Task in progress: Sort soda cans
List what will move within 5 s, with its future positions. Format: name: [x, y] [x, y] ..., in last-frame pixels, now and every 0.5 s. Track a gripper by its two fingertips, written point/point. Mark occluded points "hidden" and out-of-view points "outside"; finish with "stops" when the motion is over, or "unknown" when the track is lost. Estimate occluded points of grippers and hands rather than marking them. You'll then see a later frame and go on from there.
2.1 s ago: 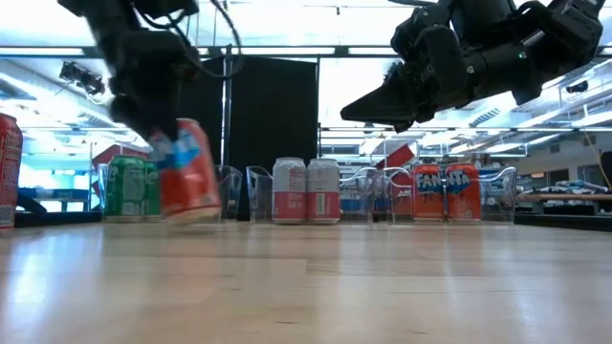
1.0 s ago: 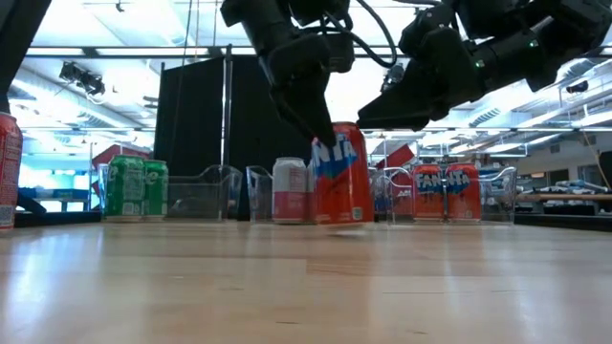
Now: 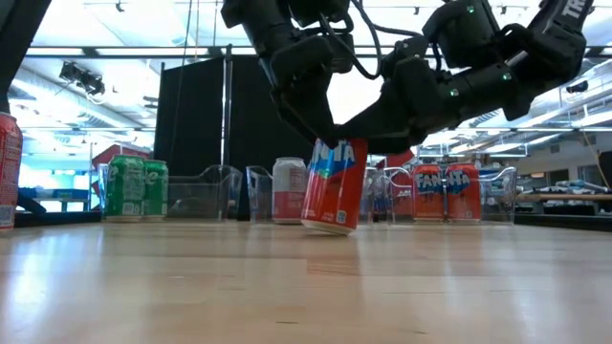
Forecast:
orange Fanta can: [336, 183] [339, 173] [347, 158] [405, 131] [447, 135] [483, 147] [483, 163] [484, 179] [484, 191] stops
robot's left gripper: [329, 150]/[334, 142] [325, 150]/[329, 144] [317, 151]/[320, 149] [320, 178]/[321, 179] [316, 134]/[318, 128] [311, 128]/[311, 121] [314, 124]/[314, 117] [317, 120]/[318, 112] [323, 108]/[325, 99] [279, 102]/[277, 98] [254, 129]/[254, 129]
robot's right gripper: [336, 136]/[340, 150] [335, 136]/[338, 148] [344, 113]/[350, 125] [396, 93]/[409, 101] [451, 100]/[472, 100] [467, 121]/[492, 118] [474, 151]/[499, 151] [468, 167]/[495, 167] [455, 151]/[488, 150] [426, 121]/[441, 125] [431, 110]/[431, 112]

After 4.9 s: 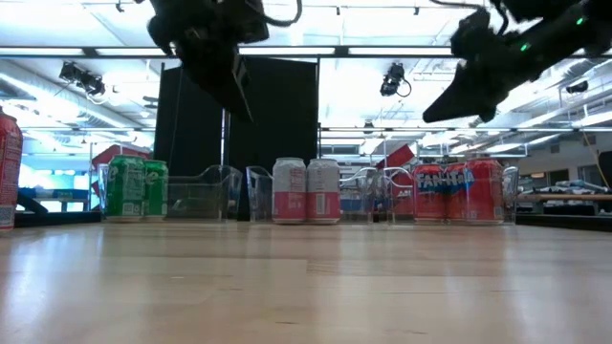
green Sprite can: hidden hidden hidden hidden hidden hidden [457, 139] [361, 150] [327, 180] [315, 186] [309, 186]
robot's left gripper: [249, 121]/[248, 120] [261, 140]/[261, 140] [249, 148]/[248, 148] [249, 144]/[248, 144] [246, 146]/[246, 146] [242, 126]/[242, 126] [212, 122]/[212, 122] [178, 104]/[178, 104] [162, 94]/[162, 94] [160, 97]/[160, 97] [156, 100]/[156, 100]
robot's right gripper: [423, 118]/[423, 119] [496, 73]/[495, 76] outside outside outside outside [452, 103]/[450, 115] [334, 124]/[335, 129] [325, 164]/[326, 164] [308, 165]/[314, 164] [313, 129]/[318, 133]

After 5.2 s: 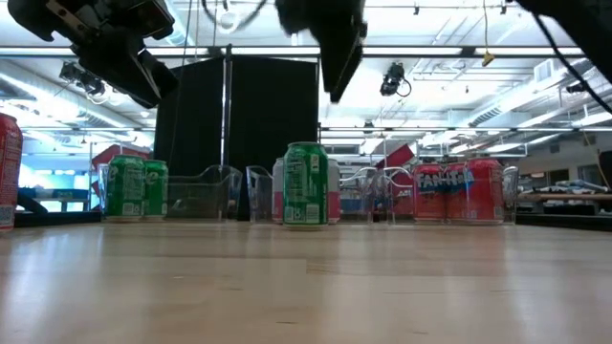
green Sprite can: hidden hidden hidden hidden hidden hidden hidden hidden hidden [496, 127] [364, 122]
robot's left gripper: [155, 100]/[155, 100] [153, 102]/[153, 102] [160, 97]/[160, 97] [160, 97]/[160, 97] [160, 97]/[160, 97] [160, 97]/[160, 97] [162, 95]/[162, 95] [160, 98]/[159, 98] [164, 101]/[164, 101] [154, 111]/[154, 111] [152, 112]/[152, 112]
robot's right gripper: [332, 95]/[336, 103] [453, 55]/[453, 56] outside outside outside outside outside outside outside [506, 83]/[518, 109] [382, 94]/[388, 110]

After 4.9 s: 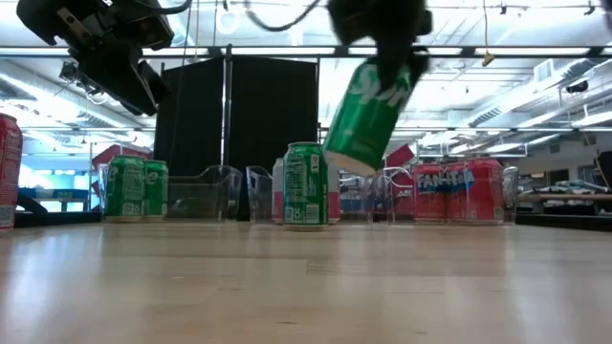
green Sprite can: [369, 117] [342, 144] [315, 171] [311, 176] [308, 180] stops
robot's left gripper: [153, 111]/[153, 111] [147, 114]/[147, 114] [146, 114]/[146, 114] [145, 114]/[145, 114] [143, 112]/[143, 112] [139, 110]/[139, 110] [110, 71]/[110, 71] [33, 71]/[32, 69] [2, 71]/[1, 55] outside outside
robot's right gripper: [392, 87]/[401, 108] [336, 131]/[342, 140] [337, 145]/[343, 153] [329, 156]/[336, 163] [307, 137]/[318, 150] [312, 88]/[321, 103] [261, 77]/[263, 79] [265, 33]/[265, 34] [283, 54]/[283, 54] stops

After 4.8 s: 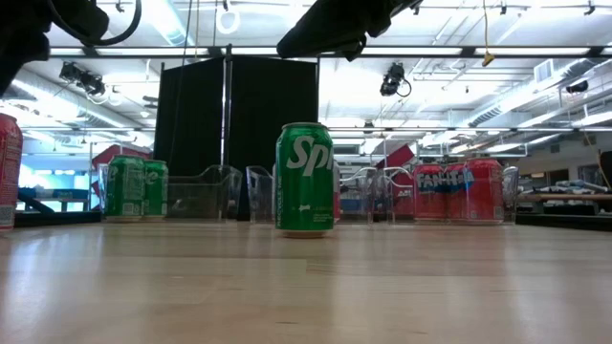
green Sprite can: hidden hidden hidden hidden hidden hidden hidden hidden hidden [295, 159] [235, 141]
red soda can: [6, 173] [6, 171] [6, 172] [15, 204] [108, 204] [204, 205] [260, 206] [267, 206] [261, 206] [256, 206] [235, 207]
robot's left gripper: outside outside outside outside [26, 194]/[12, 191] [103, 161]/[102, 161] [164, 144]/[164, 144] [187, 106]/[187, 106] [191, 101]/[191, 100] [196, 91]/[195, 91] [172, 36]/[172, 36]
robot's right gripper: [283, 54]/[283, 54] [283, 53]/[283, 53] [283, 52]/[283, 52] [284, 48]/[284, 48] [284, 48]/[284, 48] [269, 32]/[269, 32] [270, 64]/[270, 65] [300, 112]/[312, 121] [299, 143]/[317, 149] [290, 130]/[303, 136] [235, 44]/[250, 62]

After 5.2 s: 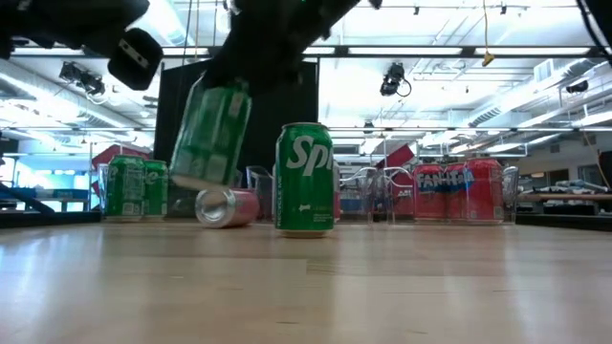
green Sprite can: [211, 134] [183, 178] stops
robot's left gripper: [146, 3]/[145, 3] outside outside outside outside outside [162, 14]/[160, 11] [185, 28]/[182, 22] [182, 80]/[170, 55] [189, 127]/[181, 102] [190, 145]/[182, 123]
robot's right gripper: [211, 82]/[228, 97] [175, 135]/[196, 143] [161, 89]/[192, 107] [227, 68]/[233, 72] [248, 90]/[248, 90] [222, 95]/[222, 95] [295, 67]/[295, 67] [358, 66]/[358, 66] [364, 61]/[364, 61] [364, 55]/[364, 55] [364, 55]/[364, 55]

